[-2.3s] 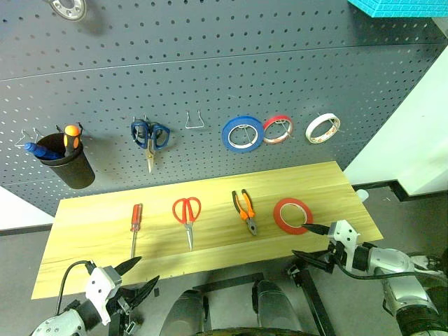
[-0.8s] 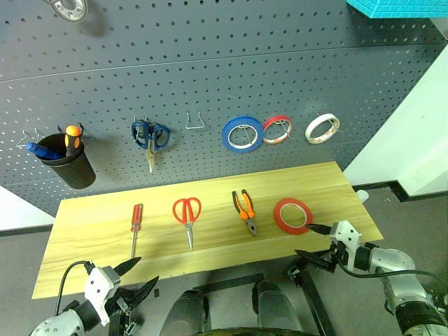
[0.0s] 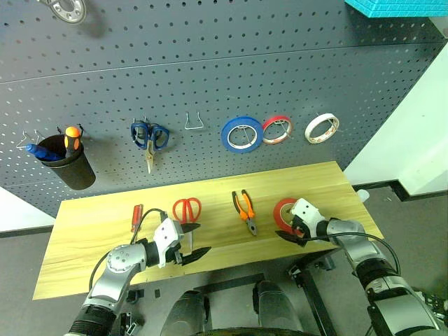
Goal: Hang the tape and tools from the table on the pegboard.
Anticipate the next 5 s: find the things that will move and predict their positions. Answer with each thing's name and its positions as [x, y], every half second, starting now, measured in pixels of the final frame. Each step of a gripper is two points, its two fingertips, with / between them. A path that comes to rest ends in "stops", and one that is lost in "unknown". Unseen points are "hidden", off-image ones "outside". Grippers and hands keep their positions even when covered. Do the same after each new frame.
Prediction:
large red tape roll: [293, 216] [293, 217] [291, 218] [291, 179] [286, 161] [280, 150] [274, 139] [270, 137] [266, 136] [261, 135] [258, 135]
orange and black pliers: [246, 212] [246, 213] [246, 213] [245, 213] [243, 213] [242, 213] [241, 213] [239, 212] [236, 213] [232, 212] [230, 211]
red-handled scissors: [188, 219] [188, 220] [189, 220] [188, 220] [187, 221] [185, 221] [184, 222] [182, 221] [178, 222] [174, 224] [173, 224]
red-handled screwdriver: [135, 230] [136, 231] [136, 232] [135, 232] [134, 234] [132, 235] [130, 237] [129, 237] [125, 240] [121, 243] [120, 245]
left gripper: [201, 225]/[211, 247] [201, 225]/[213, 246] [194, 219]/[208, 238] [197, 192]/[214, 212] [193, 188]/[210, 208] [188, 192]/[204, 211] [182, 196]/[197, 214] [167, 223]/[180, 242] [164, 230]/[174, 250] [165, 227]/[176, 247] [167, 226]/[177, 247]
right gripper: [286, 211]/[275, 232] [285, 217]/[277, 235] [286, 224]/[282, 234] [284, 192]/[282, 200] [279, 188]/[276, 201] [272, 194]/[269, 213] [265, 200]/[262, 224] [240, 197]/[233, 219] [229, 196]/[225, 214] [226, 201]/[221, 217] [228, 206]/[223, 217]

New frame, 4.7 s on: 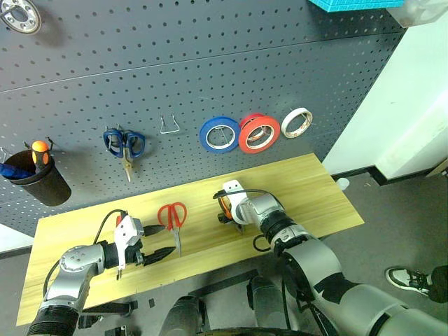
large red tape roll: [260, 135] [257, 135] [256, 135] [259, 135] [257, 134] [258, 134] [264, 131] [270, 127] [270, 127] [274, 127] [275, 127]
orange and black pliers: [230, 212] [230, 211] [211, 192] [132, 71] [148, 79] [154, 74] [159, 78] [164, 83] [171, 104] [177, 108] [178, 108]
red-handled scissors: [174, 224] [173, 224] [173, 224] [173, 224] [171, 224] [173, 223] [175, 220] [177, 216] stops
red-handled screwdriver: [120, 244] [119, 245] [119, 245] [120, 244] [117, 246] [118, 244] [120, 239] [122, 233] [122, 233] [125, 230] hidden
left gripper: [166, 227]/[176, 247] [167, 226]/[178, 246] [130, 211]/[146, 225] [125, 168]/[148, 181] [131, 168]/[153, 182] [120, 182]/[145, 195] [112, 188]/[138, 200] [104, 194]/[130, 206] [106, 192]/[132, 205] [106, 211]/[134, 222] [140, 218]/[169, 214]
right gripper: [225, 203]/[219, 218] [230, 209]/[226, 216] [216, 184]/[209, 200] [143, 76]/[130, 96] [154, 87]/[141, 98] [161, 83]/[147, 95] [166, 85]/[153, 98] [172, 87]/[158, 101] [179, 79]/[148, 103] [189, 94]/[164, 136] [250, 144]/[233, 177]

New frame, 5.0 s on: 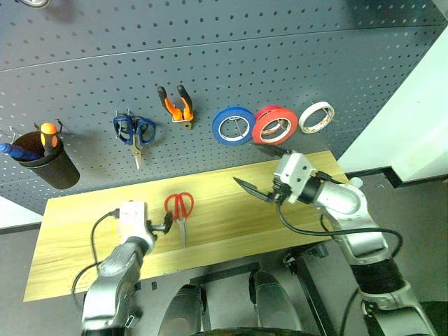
large red tape roll: [275, 127] [276, 128] [276, 128] [278, 128] [277, 128] [281, 132] [274, 134] [273, 135] stops
orange and black pliers: [178, 108] [181, 108] [181, 108] [182, 108] [181, 108] [189, 109] [184, 112] [183, 113] stops
red-handled scissors: [180, 215] [181, 214] [181, 214] [181, 212] [160, 209] [69, 99] [84, 123] [97, 135] [111, 147] [122, 154] [129, 152]
left gripper: [140, 218]/[169, 214] [165, 223]/[194, 225] [168, 216]/[189, 218] [175, 218]/[182, 218] [153, 217]/[158, 218] [79, 119]/[85, 119] [87, 138]/[92, 139] [98, 148]/[103, 149] [109, 158]/[114, 160] [112, 169]/[126, 171] [113, 192]/[131, 194]
right gripper: [250, 144]/[233, 177] [260, 194]/[259, 232] [259, 191]/[260, 229] [257, 184]/[256, 221] [252, 177]/[249, 214] [242, 163]/[237, 202] [228, 176]/[229, 218] [229, 176]/[230, 219] [229, 176]/[231, 219] [230, 177]/[232, 220] [234, 185]/[238, 227]

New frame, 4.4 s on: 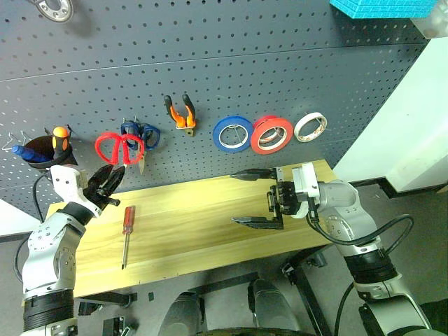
orange and black pliers: [182, 116] [184, 116] [187, 116] [187, 116] [185, 116] [180, 117] [191, 116] [189, 115] [187, 115] [186, 115] [190, 116]
red-handled scissors: [121, 155] [128, 153] [135, 151] [138, 148] [132, 149] [136, 150] [144, 149] [136, 146] [135, 150] [131, 149] [136, 148]
red-handled screwdriver: [127, 234] [128, 233] [130, 233] [130, 233] [127, 235] [96, 227] [17, 156] [7, 113] [37, 127] [46, 141] [55, 143]
left gripper: [112, 165]/[125, 167] [113, 187]/[130, 189] [113, 210]/[134, 212] [119, 221]/[134, 223] [124, 225]/[131, 226] [96, 218]/[102, 219] [18, 165]/[25, 166] outside [7, 108]/[31, 109] [25, 104]/[34, 105] [74, 185]/[101, 197]
right gripper: [230, 176]/[231, 219] [233, 184]/[237, 226] [237, 191]/[243, 233] [240, 201]/[246, 241] [240, 202]/[245, 241] [234, 174]/[236, 215] [220, 144]/[222, 193] [215, 132]/[213, 181] [218, 133]/[216, 181] [225, 139]/[222, 183] [270, 173]/[261, 206]

